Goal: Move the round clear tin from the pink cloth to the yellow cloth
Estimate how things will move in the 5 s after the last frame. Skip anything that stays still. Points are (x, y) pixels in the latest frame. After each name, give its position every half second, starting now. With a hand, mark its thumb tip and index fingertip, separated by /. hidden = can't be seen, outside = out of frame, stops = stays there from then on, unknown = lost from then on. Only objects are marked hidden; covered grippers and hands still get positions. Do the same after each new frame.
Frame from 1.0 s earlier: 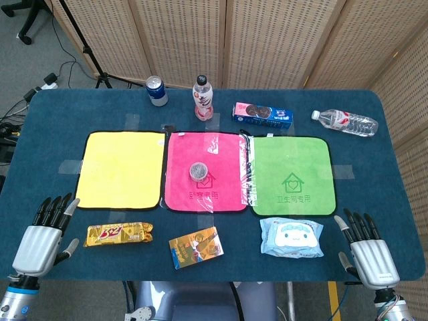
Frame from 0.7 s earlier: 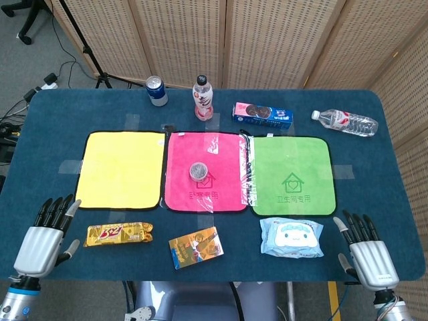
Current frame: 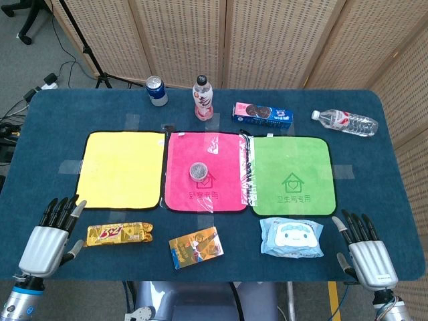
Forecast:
round clear tin: (199, 172) (199, 172) (199, 172) (199, 172) hidden (199, 172) hidden hidden hidden hidden (135, 184)
left robot hand: (82, 241)/(85, 201) (89, 225)/(109, 191) (127, 197)/(146, 171) (162, 184)/(179, 165) (194, 180)/(209, 164) (205, 184)/(220, 174) (197, 185)/(209, 176) (182, 185)/(193, 176) (169, 187)/(181, 179) (146, 190)/(158, 182) (132, 189)/(144, 179)
right robot hand: (338, 253)/(333, 217) (339, 253)/(334, 217) (342, 251)/(338, 215) (346, 250)/(344, 213) (350, 249)/(348, 212) (355, 247)/(355, 211) (354, 248)/(354, 211) (350, 249)/(349, 213) (347, 250)/(345, 214) (346, 251)/(342, 215) (344, 252)/(340, 216)

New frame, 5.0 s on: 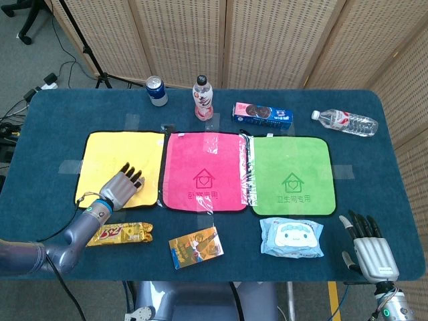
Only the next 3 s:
round clear tin: (135, 184) (122, 184) (123, 183) (126, 183) stops
left robot hand: (132, 189)/(144, 179) (115, 188)/(126, 177) (104, 184)/(116, 167) (105, 181)/(119, 152) (99, 205)/(107, 167) (84, 228)/(83, 188) (78, 229)/(73, 189)

